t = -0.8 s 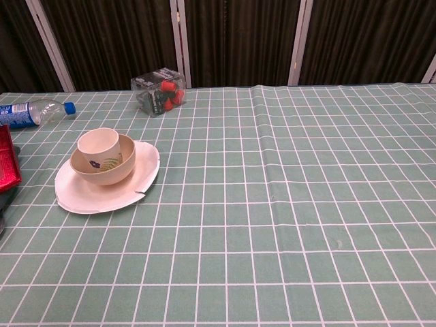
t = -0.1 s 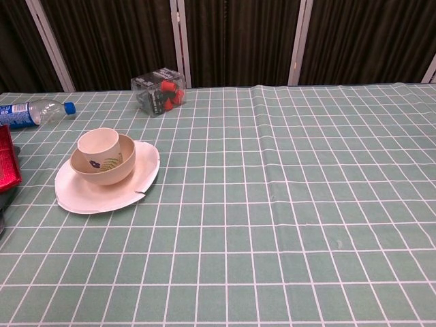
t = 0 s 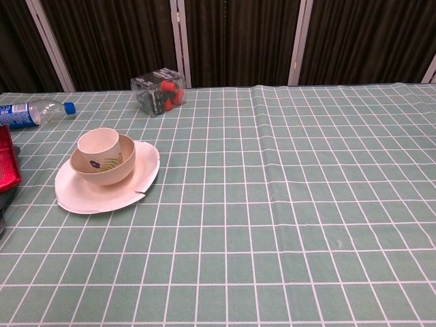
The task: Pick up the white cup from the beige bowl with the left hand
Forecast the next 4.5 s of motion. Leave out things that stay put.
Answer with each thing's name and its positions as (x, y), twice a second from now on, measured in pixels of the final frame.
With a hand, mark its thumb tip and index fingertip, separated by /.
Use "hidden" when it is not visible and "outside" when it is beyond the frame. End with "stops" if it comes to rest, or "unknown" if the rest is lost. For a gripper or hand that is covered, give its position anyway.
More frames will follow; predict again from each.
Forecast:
white paper cup with leaf print: (102, 151) (102, 151) (102, 151) (102, 146) (104, 137) (118, 123) (145, 167) (149, 199) (149, 210) (149, 210)
left robot hand: outside outside (53, 154)/(59, 129) (71, 151)/(73, 138) (86, 145)/(85, 141) (95, 133)/(95, 129) (119, 175)/(119, 173) (123, 202)/(128, 200) (96, 201)/(125, 150) outside

